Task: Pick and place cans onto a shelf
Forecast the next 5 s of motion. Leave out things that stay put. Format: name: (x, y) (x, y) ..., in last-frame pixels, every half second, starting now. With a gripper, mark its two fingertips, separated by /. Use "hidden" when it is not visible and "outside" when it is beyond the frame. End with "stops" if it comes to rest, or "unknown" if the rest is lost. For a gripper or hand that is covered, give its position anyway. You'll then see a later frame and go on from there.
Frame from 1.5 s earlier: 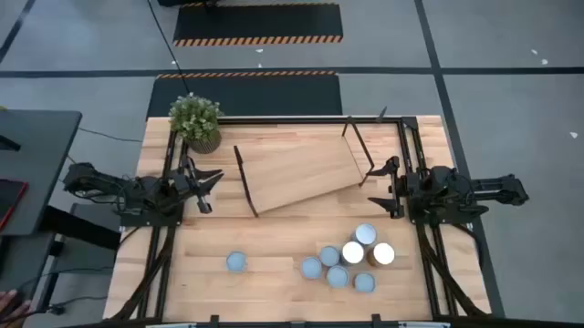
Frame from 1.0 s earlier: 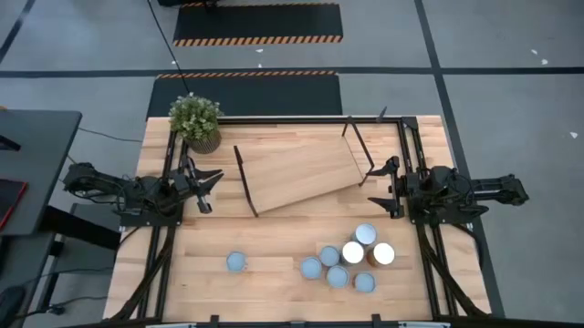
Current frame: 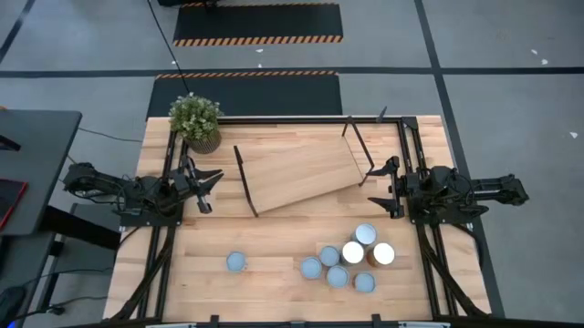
short can with grey lid: (236, 261) (236, 261) (236, 261) (236, 261) (237, 261) (238, 261) (254, 263) (263, 260) (268, 258) (272, 256) (274, 253)
robot's left gripper: (222, 170)/(224, 174) (227, 196)/(226, 199) (226, 225)/(223, 232) (226, 231)/(221, 245) (216, 254)/(215, 270) (232, 255)/(233, 272) (249, 254)/(250, 273) (259, 250)/(260, 270) (266, 251)/(266, 270) (268, 246)/(270, 264) (273, 243)/(275, 267)
robot's right gripper: (367, 197)/(365, 174) (367, 197)/(365, 174) (367, 197)/(365, 174) (372, 193)/(370, 169) (378, 188)/(375, 164) (373, 185)/(372, 163) (371, 185)/(369, 163) stops

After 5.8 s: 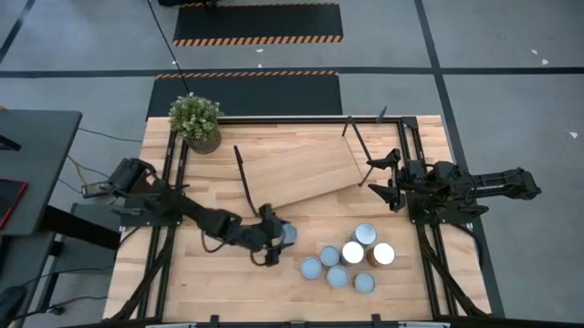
short can with grey lid: (287, 235) (318, 172) (334, 148) (333, 149) (332, 150) (330, 147) stops
robot's left gripper: (289, 223)/(292, 241) (318, 163)/(325, 180) (330, 140)/(338, 154) (329, 141)/(336, 158) (330, 135)/(335, 155) (332, 135)/(336, 156) (337, 162)/(337, 186) (323, 182)/(323, 207) (307, 180)/(308, 207) (281, 179)/(284, 206) (261, 182)/(266, 211)
robot's right gripper: (367, 184)/(366, 162) (362, 180)/(365, 158) (363, 179)/(366, 157) (363, 179)/(366, 157) (363, 181)/(365, 159) (363, 182)/(365, 160) (357, 199)/(357, 175) (349, 218)/(347, 194) (332, 230)/(330, 205) (319, 236)/(317, 209) (331, 235)/(330, 209)

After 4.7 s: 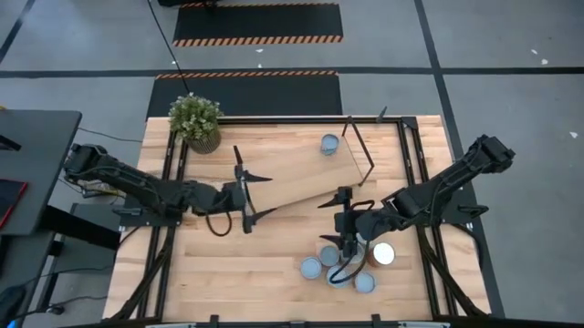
robot's left gripper: (272, 180)/(277, 207) (257, 183)/(262, 211) (246, 182)/(253, 210) stops
robot's right gripper: (320, 236)/(319, 208) (339, 237)/(339, 211) (348, 241)/(349, 217) (343, 261)/(338, 236) (348, 265)/(341, 241) (339, 269)/(332, 244) (340, 269)/(332, 243) (355, 263)/(348, 238) (366, 248)/(361, 223) (363, 246)/(355, 223) (364, 246)/(356, 223)

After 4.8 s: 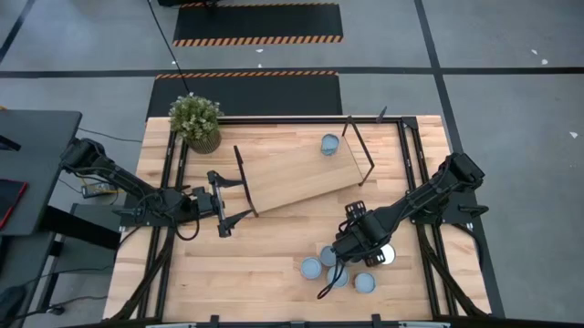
tall can with blue and yellow label: hidden hidden hidden (344, 259) hidden hidden hidden hidden hidden (313, 171) (313, 168)
robot's right gripper: (364, 246)/(356, 223) (364, 246)/(356, 223) (365, 247)/(357, 224) (366, 256)/(358, 233) (360, 264)/(351, 242) (351, 273)/(343, 250) (346, 272)/(338, 252) (345, 255)/(337, 235) (319, 201)/(313, 182) (316, 179)/(311, 162) (317, 172)/(313, 151)

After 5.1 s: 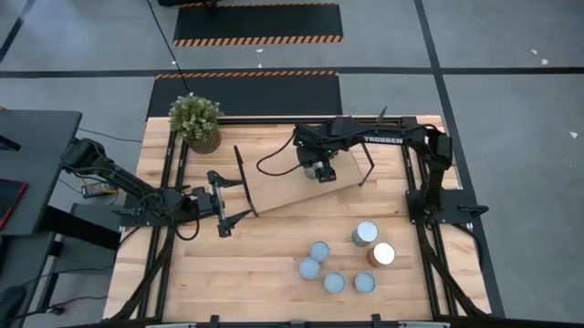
tall can with blue and yellow label: (313, 167) (311, 164) hidden hidden (314, 149) stops
robot's right gripper: (317, 172)/(313, 151) (310, 169)/(305, 148) (312, 155)/(308, 134) (310, 158)/(306, 136) (325, 220)/(318, 197) (337, 234)/(336, 210) (329, 256)/(326, 230) (356, 260)/(358, 234) (352, 286)/(348, 260) (353, 284)/(349, 259) (356, 289)/(351, 264)

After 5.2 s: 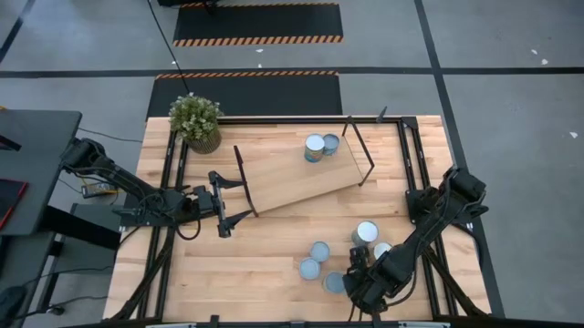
robot's right gripper: (361, 295)/(354, 271) (365, 295)/(357, 271) (368, 292)/(361, 273) (356, 263)/(346, 246) (335, 211)/(324, 196) (327, 185)/(320, 170) (326, 182)/(319, 163) (326, 177)/(319, 158) (315, 184)/(306, 166) (317, 175)/(307, 159) (311, 218)/(305, 197)

